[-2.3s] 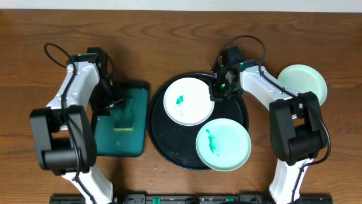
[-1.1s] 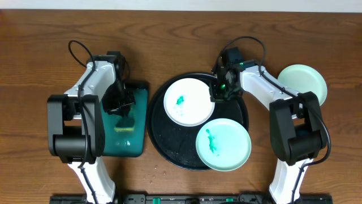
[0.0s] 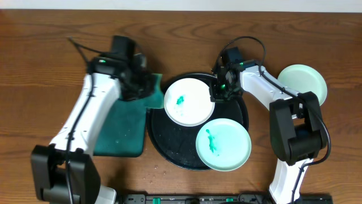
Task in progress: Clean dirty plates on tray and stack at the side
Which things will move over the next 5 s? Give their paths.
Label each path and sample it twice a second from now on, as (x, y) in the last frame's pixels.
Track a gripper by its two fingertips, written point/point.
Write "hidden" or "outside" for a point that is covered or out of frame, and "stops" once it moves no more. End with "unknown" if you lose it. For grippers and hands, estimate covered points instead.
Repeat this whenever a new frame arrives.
green and yellow sponge: (152, 91) (174, 96) (195, 100) (199, 102) (192, 103) (184, 104) (195, 102) (179, 100) (144, 104) (129, 110) (125, 113)
left gripper: (148, 94)/(155, 87) (170, 98)/(175, 92) (191, 102)/(196, 97) (195, 104)/(200, 99) (187, 104)/(194, 101) (180, 105)/(188, 102) (191, 103)/(198, 99) (175, 99)/(182, 95) (141, 103)/(149, 100) (125, 109)/(135, 107) (124, 111)/(136, 108)

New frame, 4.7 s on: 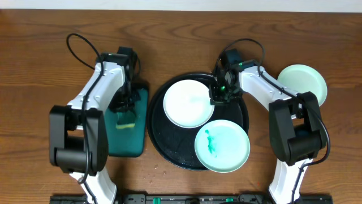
white plate: (188, 103) (187, 101) (186, 99) (208, 96) (211, 104) (208, 102) (205, 96) (189, 86) (160, 74) (128, 75) (122, 73)
left gripper: (121, 112)/(131, 110) (126, 111)/(138, 107) (130, 111)/(146, 105) (131, 111)/(147, 104) (131, 111)/(147, 104) (131, 111)/(147, 104) (131, 110)/(147, 103) (99, 117)/(115, 104) (79, 121)/(96, 105) (74, 125)/(91, 108) (71, 126)/(88, 108)
right gripper: (210, 99)/(213, 101) (209, 97)/(212, 100) (209, 95)/(212, 98) (233, 100)/(235, 102) (236, 105)/(239, 108) (230, 100)/(233, 103) (224, 92)/(227, 95) (207, 81)/(210, 84) (177, 66)/(180, 69) (138, 67)/(140, 70) (123, 66)/(125, 70)

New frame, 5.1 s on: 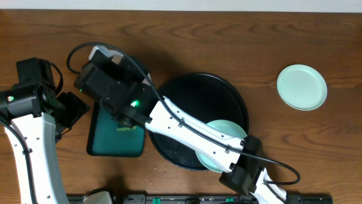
white plate: (122, 73) (128, 77) (137, 76) (201, 64) (288, 60) (309, 88) (301, 86) stops
mint green plate: (222, 146) (222, 146) (222, 146) (222, 146) (222, 146) (222, 146) (222, 146) (222, 146) (222, 146) (222, 146) (218, 139)
left gripper: (71, 126)/(88, 108) (71, 126)/(88, 108) (71, 125)/(88, 107) (75, 121)/(91, 104) (95, 110)/(109, 96) (107, 108)/(122, 96) stops
right gripper: (121, 66)/(123, 69) (124, 69)/(127, 72) (146, 67)/(149, 70) (223, 58)/(225, 61) (313, 65)/(316, 67) (329, 101)/(331, 103) (311, 78)/(315, 84) (260, 80)/(259, 88) (247, 115)/(248, 125) (241, 141)/(243, 149) (235, 146)/(238, 149)

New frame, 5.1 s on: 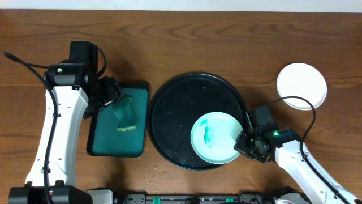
mint green plate: (217, 138) (204, 123) (199, 109) (199, 112) stops
left gripper: (107, 107)/(122, 95) (106, 108)/(121, 97) (113, 117)/(128, 107) (117, 122)/(138, 113) (118, 119)/(137, 111) (119, 115)/(135, 109) (119, 115)/(135, 109) (119, 116)/(136, 109) (119, 117)/(136, 110) (119, 117)/(134, 111) (116, 118)/(135, 109)
right gripper: (235, 146)/(238, 148) (226, 128)/(229, 131) (220, 112)/(223, 114) stops

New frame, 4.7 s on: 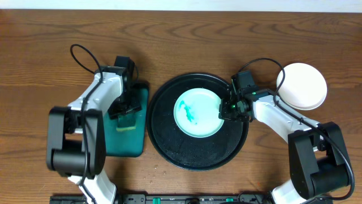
green and yellow sponge: (124, 113) (124, 113) (124, 113) (127, 114) (119, 103) (114, 100) (125, 109) (143, 111) (169, 109) (185, 110) (197, 115)
left gripper: (118, 118)/(138, 111) (115, 117)/(133, 107) (116, 119)/(133, 110) (122, 118)/(132, 112) (117, 107)/(124, 103) (113, 104)/(120, 100) (122, 112)/(129, 107) (140, 114)/(148, 109) (166, 111)/(173, 106) (181, 111)/(188, 106) (193, 116)/(200, 111)

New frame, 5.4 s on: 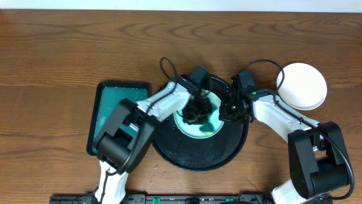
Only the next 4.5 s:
green and yellow sponge: (206, 120) (183, 112) (200, 116) (208, 120) (188, 101) (163, 104) (135, 106) (112, 109) (113, 116) hidden
mint green plate: (199, 114) (199, 113) (199, 113) (199, 114) (197, 113) (195, 115) (193, 117) stops
left gripper: (202, 122)/(209, 116) (179, 113)/(185, 107) (197, 118)/(203, 113) (204, 122)/(210, 117) (182, 104)/(187, 98) (159, 106)/(166, 101) (132, 107)/(140, 104) (109, 109)/(117, 106) (108, 114)/(122, 108) (105, 124)/(124, 114)

